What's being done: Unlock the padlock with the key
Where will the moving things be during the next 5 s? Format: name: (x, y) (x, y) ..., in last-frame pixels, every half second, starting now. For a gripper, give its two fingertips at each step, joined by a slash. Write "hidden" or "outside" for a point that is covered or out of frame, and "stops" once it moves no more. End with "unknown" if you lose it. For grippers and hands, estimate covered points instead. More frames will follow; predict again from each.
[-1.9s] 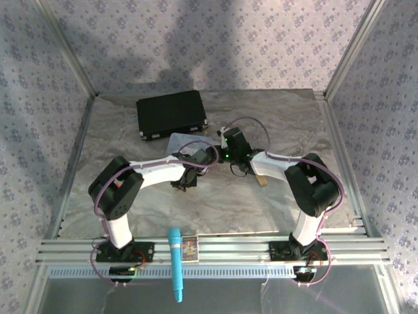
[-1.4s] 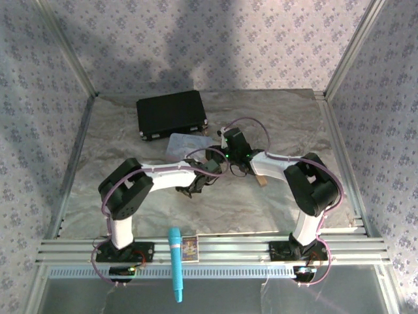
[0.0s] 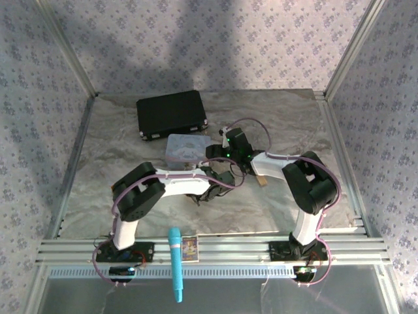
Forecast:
blue and pink tin box: (187, 152) (191, 152) (191, 152) (191, 152) (191, 152) (191, 152) (191, 152) (191, 152) (191, 153) (194, 154) (198, 155)
robot's left gripper: (186, 188)/(194, 190) (170, 164)/(194, 163) (149, 166)/(171, 159) (151, 168)/(172, 160) (148, 171)/(170, 163) (145, 174)/(166, 165) (144, 176)/(164, 167) (144, 177)/(164, 168) (144, 178)/(164, 168) (147, 168)/(170, 163) (182, 153)/(201, 167)
robot's right gripper: (208, 151)/(218, 151) (215, 148)/(235, 147) (217, 141)/(239, 138) (206, 161)/(228, 156) (191, 157)/(214, 150) (187, 173)/(206, 170) (184, 183)/(200, 180) (184, 184)/(197, 181) (188, 184)/(197, 182) (199, 185)/(206, 184) (208, 184)/(214, 184)

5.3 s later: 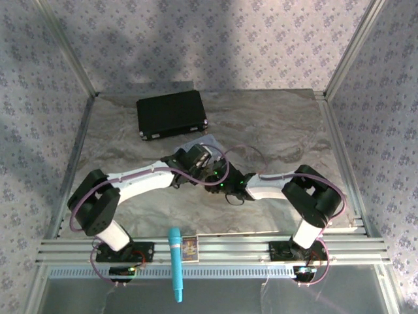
blue and pink tin box: (200, 156) (199, 154) (198, 152) (197, 151) (194, 151) (190, 148) stops
brass padlock: hidden hidden (214, 171) (214, 171) (216, 171) (222, 175) (231, 177) (236, 178) stops
small metal key: hidden hidden hidden hidden (222, 176) (228, 180) (233, 184) (238, 186) stops
robot's left gripper: (183, 157)/(198, 171) (185, 162)/(196, 173) (187, 162)/(196, 171) (186, 162)/(195, 171) (171, 158)/(189, 171) (156, 157)/(178, 165) (154, 155)/(177, 160) (150, 150)/(174, 152) (113, 152)/(137, 145) (105, 157)/(127, 150) (114, 154)/(136, 150)
robot's right gripper: (208, 183)/(214, 184) (208, 181)/(213, 182) (212, 168)/(217, 170) (216, 166)/(221, 168) (218, 170)/(224, 171) (223, 173)/(230, 173) (231, 178)/(240, 178) (234, 176)/(257, 174) (263, 143)/(287, 146) (295, 144)/(316, 151) (296, 146)/(317, 154)

